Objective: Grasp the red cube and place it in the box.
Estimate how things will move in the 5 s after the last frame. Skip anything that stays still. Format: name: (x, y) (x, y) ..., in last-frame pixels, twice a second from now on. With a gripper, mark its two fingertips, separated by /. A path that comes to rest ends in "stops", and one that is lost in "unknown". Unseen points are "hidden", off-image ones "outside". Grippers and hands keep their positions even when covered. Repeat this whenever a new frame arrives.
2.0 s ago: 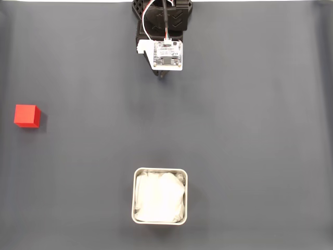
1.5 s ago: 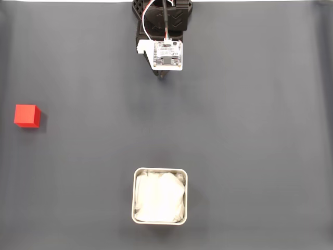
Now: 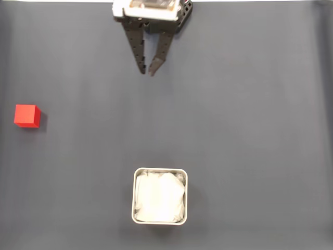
black robot gripper: (144, 73)/(151, 76) (110, 72)/(116, 76) (90, 72)/(95, 78) (68, 78)/(72, 84) (50, 82)/(55, 91) (31, 87)/(40, 102) (22, 90)/(33, 111) (22, 92)/(36, 116) (24, 93)/(41, 119) (27, 93)/(46, 122) (30, 96)/(51, 125)

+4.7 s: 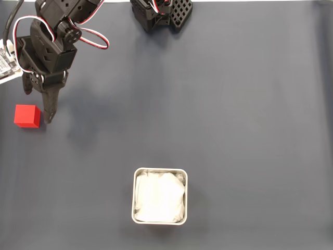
red cube: (27, 116) (27, 116) (27, 116) (27, 120) (27, 125) (27, 127) (27, 130) (28, 132) (28, 134) (30, 140) (39, 148)
black robot gripper: (28, 94)/(48, 123) (31, 97)/(52, 126) (30, 102)/(52, 131) (24, 108)/(46, 138) (22, 113)/(46, 144) (21, 116)/(41, 144) (20, 119)/(35, 143) (20, 122)/(30, 142) (19, 124)/(31, 144) (20, 131)/(34, 151) (29, 139)/(47, 159)

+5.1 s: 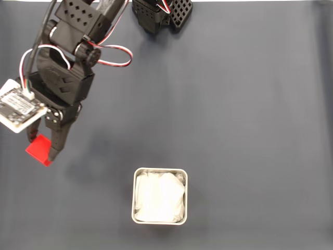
red cube: (41, 150) (76, 164) (111, 177) (139, 186) (154, 194) (159, 196) stops
black robot gripper: (32, 141)/(50, 160) (65, 157)/(88, 171) (97, 172)/(125, 182) (125, 182)/(155, 188) (141, 191)/(170, 196) (146, 194)/(175, 199) (146, 195)/(188, 195) (146, 195)/(203, 190) (146, 195)/(219, 184) (146, 195)/(222, 184) (146, 195)/(204, 189)

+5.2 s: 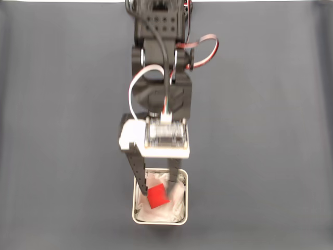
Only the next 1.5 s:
black robot gripper: (145, 194)/(169, 198) (169, 118)/(176, 117) (158, 83)/(163, 86) (159, 77)/(163, 80)

